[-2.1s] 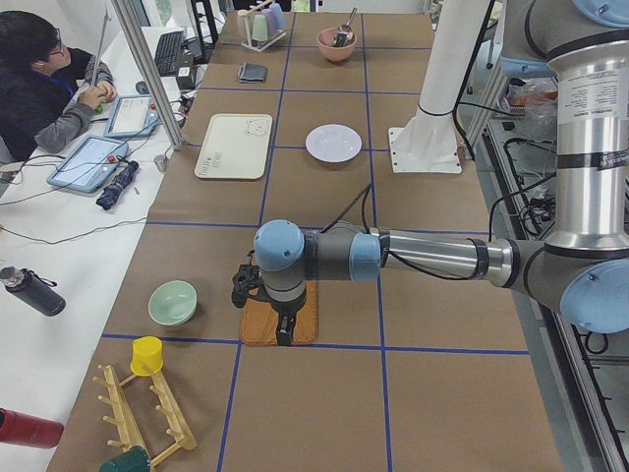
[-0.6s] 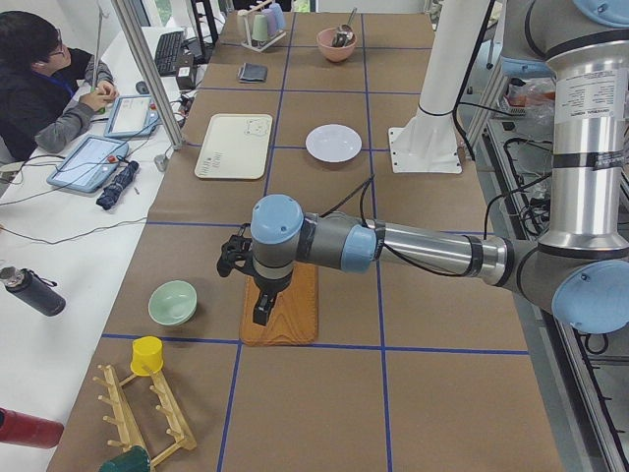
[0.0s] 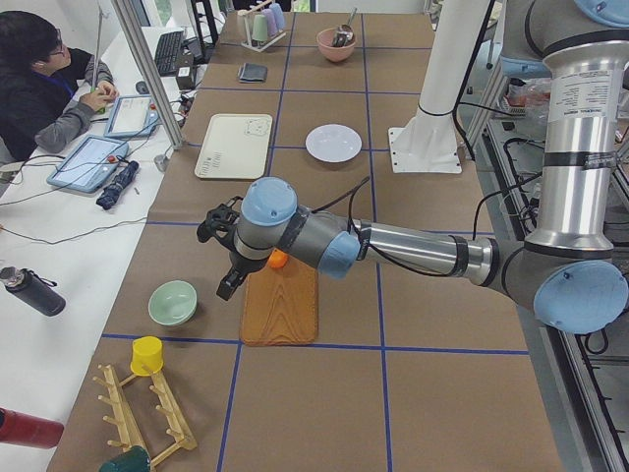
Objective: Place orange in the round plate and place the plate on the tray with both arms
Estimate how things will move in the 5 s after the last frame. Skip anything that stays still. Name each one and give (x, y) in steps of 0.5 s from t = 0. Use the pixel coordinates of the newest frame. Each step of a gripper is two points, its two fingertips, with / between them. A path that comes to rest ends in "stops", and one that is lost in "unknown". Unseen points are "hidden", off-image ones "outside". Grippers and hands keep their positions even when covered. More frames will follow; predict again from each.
orange: (276, 256) (276, 256) (276, 256) (276, 256) (276, 256) (276, 258) (277, 244) (280, 205) (288, 175) (307, 161) (325, 146)
robot's left gripper: (228, 294)/(251, 266) (222, 275)/(246, 249) (243, 255)/(258, 229) (259, 255)/(268, 231) (263, 263)/(272, 240) (264, 267)/(274, 245) (266, 264)/(274, 248) (269, 227)/(276, 211) (280, 172)/(282, 157) (314, 149)/(314, 137) (328, 147)/(326, 136)
robot's right gripper: outside outside (295, 9)/(292, 3) (294, 31)/(297, 27) (296, 45)/(300, 40) (296, 47)/(300, 41) (297, 48)/(300, 43) (296, 49)/(300, 43) (295, 54)/(301, 50) (294, 59)/(303, 60) (298, 67)/(308, 71)

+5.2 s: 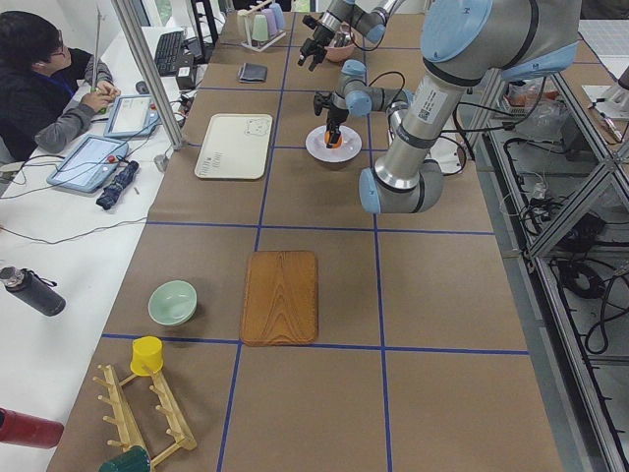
orange: (333, 140) (333, 142) (333, 144) (333, 144) (333, 144) (333, 144) (332, 144) (330, 144) (327, 145) (312, 135) (294, 123)
white round plate: (333, 144) (333, 144) (333, 144) (333, 144) (333, 144) (333, 144) (332, 144) (330, 144) (327, 144) (315, 133) (300, 119)
robot's left gripper: (329, 149)/(327, 138) (331, 145)/(329, 130) (306, 142)/(309, 126) (263, 181)/(269, 164) (237, 259)/(250, 234) (241, 317)/(257, 285) (250, 328)/(265, 294) (251, 329)/(266, 295) (252, 328)/(266, 295) (254, 329)/(269, 295) (264, 334)/(278, 300)
robot's right gripper: (300, 70)/(310, 75) (310, 82)/(319, 86) (320, 92)/(328, 96) (328, 97)/(337, 103) (330, 99)/(340, 105) (333, 113)/(344, 119) (341, 128)/(350, 133) (342, 134)/(351, 138) (342, 135)/(343, 136) (337, 125)/(337, 125) (329, 113)/(330, 114)

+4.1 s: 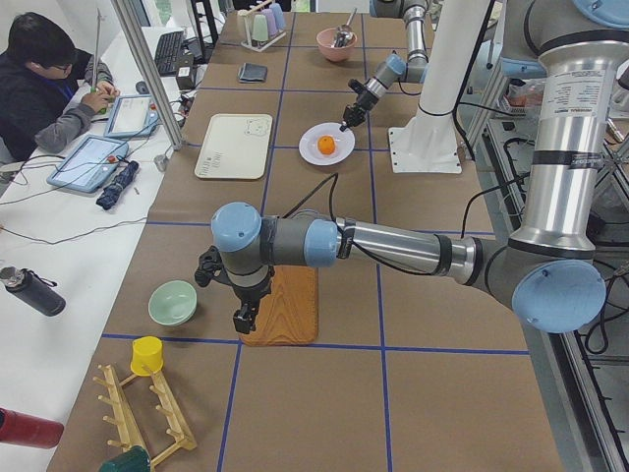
orange: (326, 145) (309, 133) (291, 121) (272, 113) (249, 122) (225, 131) (224, 137) (229, 140) stops
white round plate: (326, 144) (312, 130) (298, 117) (282, 108) (257, 118) (233, 127) (231, 136) (236, 140) stops
robot's left gripper: (252, 328)/(267, 295) (255, 330)/(270, 296) (267, 336)/(280, 301) (279, 336)/(290, 301) (279, 332)/(291, 298) (276, 328)/(287, 294) (275, 327)/(286, 293) (273, 326)/(284, 292) (274, 328)/(285, 293) (279, 331)/(288, 296) (282, 333)/(291, 298)
robot's right gripper: (341, 134)/(342, 135) (335, 123)/(336, 123) (327, 111)/(327, 111) (298, 93)/(299, 94) (258, 101)/(258, 102) (240, 117)/(241, 118) (252, 131)/(254, 132) (264, 126)/(276, 130) (267, 102)/(280, 97) (272, 61)/(278, 51) (293, 27)/(293, 15)

